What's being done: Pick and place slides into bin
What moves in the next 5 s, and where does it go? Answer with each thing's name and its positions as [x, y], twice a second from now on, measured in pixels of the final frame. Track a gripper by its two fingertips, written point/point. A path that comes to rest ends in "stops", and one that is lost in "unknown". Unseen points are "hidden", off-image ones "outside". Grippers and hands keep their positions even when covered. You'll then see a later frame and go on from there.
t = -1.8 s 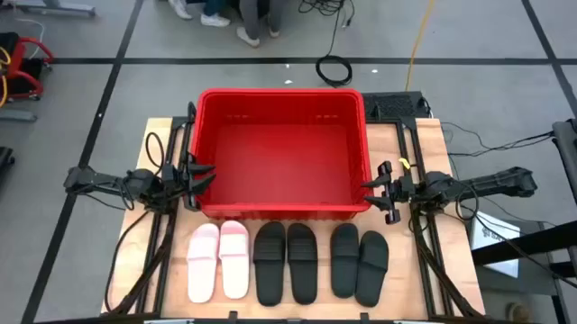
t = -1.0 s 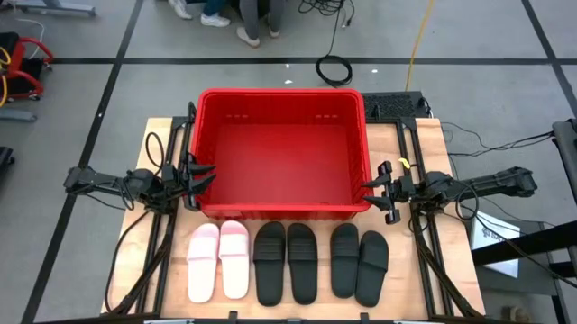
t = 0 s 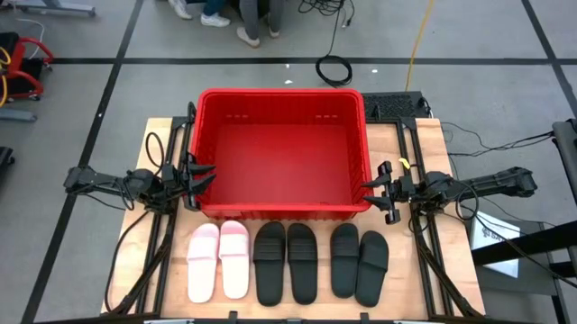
robot's left gripper: [216, 168]/[217, 176] [216, 168]/[217, 176] [216, 168]/[217, 176] [215, 168]/[217, 176] [214, 166]/[215, 173] [204, 159]/[205, 167] [198, 155]/[197, 163] [204, 169]/[201, 179] [189, 202]/[182, 212] [184, 224]/[177, 235] [186, 237]/[179, 248]
robot's right gripper: [362, 196]/[360, 186] [362, 196]/[360, 186] [362, 196]/[361, 186] [363, 196]/[361, 186] [366, 193]/[364, 184] [378, 187]/[375, 177] [393, 179]/[389, 169] [422, 193]/[416, 179] [433, 208]/[422, 196] [426, 223]/[413, 208] [397, 269]/[386, 253]

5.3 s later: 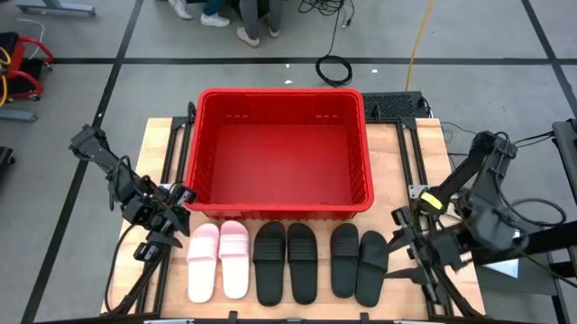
black slide sandal: [371, 268] [371, 268] [371, 268] [371, 268] [371, 268] [371, 268] [372, 262] [375, 253] [377, 244] stops
robot's left gripper: [186, 237]/[180, 248] [188, 234]/[182, 246] [193, 228]/[188, 240] stops
robot's right gripper: [383, 273]/[377, 256] [373, 284]/[369, 268] [361, 292]/[358, 279] [369, 272]/[367, 261] [377, 268]/[375, 258] [373, 270]/[371, 260] [371, 262]/[370, 252] [377, 244]/[377, 235] [379, 236]/[380, 227] [379, 230]/[381, 221] [380, 226]/[380, 225]

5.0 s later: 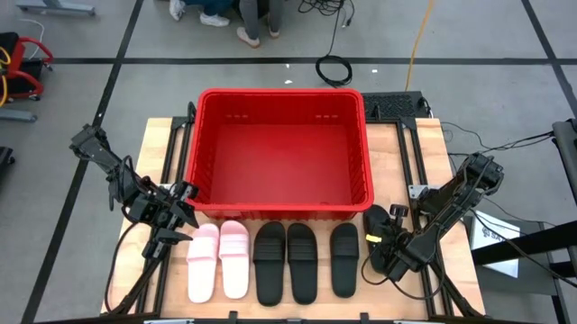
black slide sandal: [380, 241] [382, 244] [384, 248] [385, 255] [381, 259] [367, 260] [344, 223] [325, 162] [325, 135] [328, 139] [330, 139]
robot's left gripper: [196, 229]/[190, 240] [196, 229]/[190, 240] [196, 229]/[190, 240] [196, 229]/[190, 240] [202, 220]/[198, 231] [203, 219]/[199, 231] [204, 218]/[200, 230] [204, 173]/[204, 184] [185, 135]/[188, 145] [187, 117]/[191, 126] [213, 106]/[217, 114]
robot's right gripper: [380, 226]/[380, 224] [382, 229]/[382, 229] [384, 229]/[384, 229] [382, 235]/[382, 235] [377, 237]/[377, 237] [356, 239]/[356, 239] [335, 197]/[335, 197] [324, 137]/[324, 137] [327, 113]/[327, 113] [330, 118]/[330, 118] [332, 119]/[332, 119]

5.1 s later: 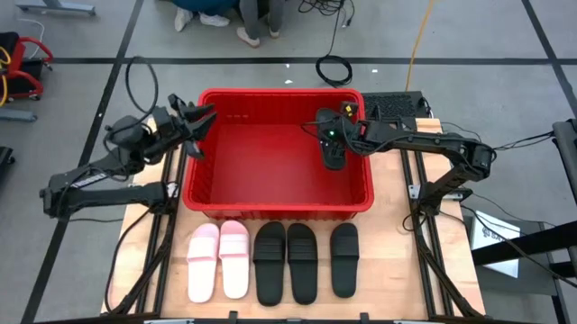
black slide sandal: [330, 140] [331, 144] [332, 144] [336, 145] [337, 146] [337, 147] [337, 148] stops
robot's right gripper: [333, 119]/[333, 119] [331, 125]/[331, 125] [333, 125]/[333, 124] [337, 129]/[337, 129] [336, 127]/[336, 127] [337, 128]/[337, 124] [335, 132]/[338, 124] [338, 134]/[340, 126] [337, 136]/[339, 128] [338, 134]/[340, 125] [339, 131]/[342, 122]

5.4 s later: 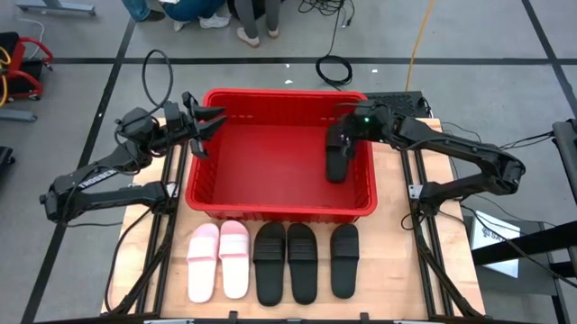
robot's left gripper: [224, 109]/[226, 117] [217, 126]/[216, 135] [218, 149]/[215, 159] [226, 177]/[221, 187] [238, 210]/[231, 220] [235, 233]/[227, 242] [225, 247]/[217, 256] [232, 244]/[225, 253] [228, 247]/[221, 257] stops
robot's right gripper: [333, 128]/[336, 119] [330, 134]/[333, 124] [328, 155]/[330, 145] [332, 205]/[328, 193] [332, 239]/[325, 228] [339, 261]/[331, 250] [344, 269]/[336, 258] [347, 265]/[343, 253] [344, 263]/[342, 251] [346, 256]/[347, 245] [351, 253]/[351, 243]

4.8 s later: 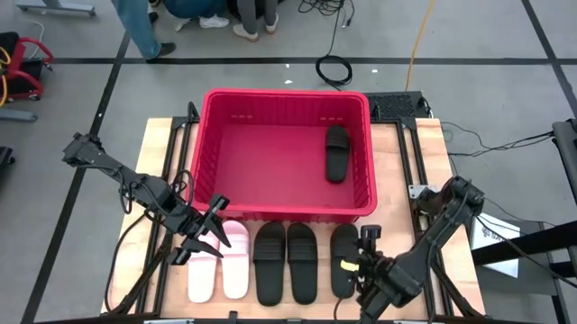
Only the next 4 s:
robot's right gripper: [350, 252]/[351, 242] [350, 260]/[350, 250] [339, 284]/[337, 273] [341, 267]/[340, 258] [341, 255]/[340, 246] [342, 251]/[341, 243] [340, 247]/[340, 245] stops

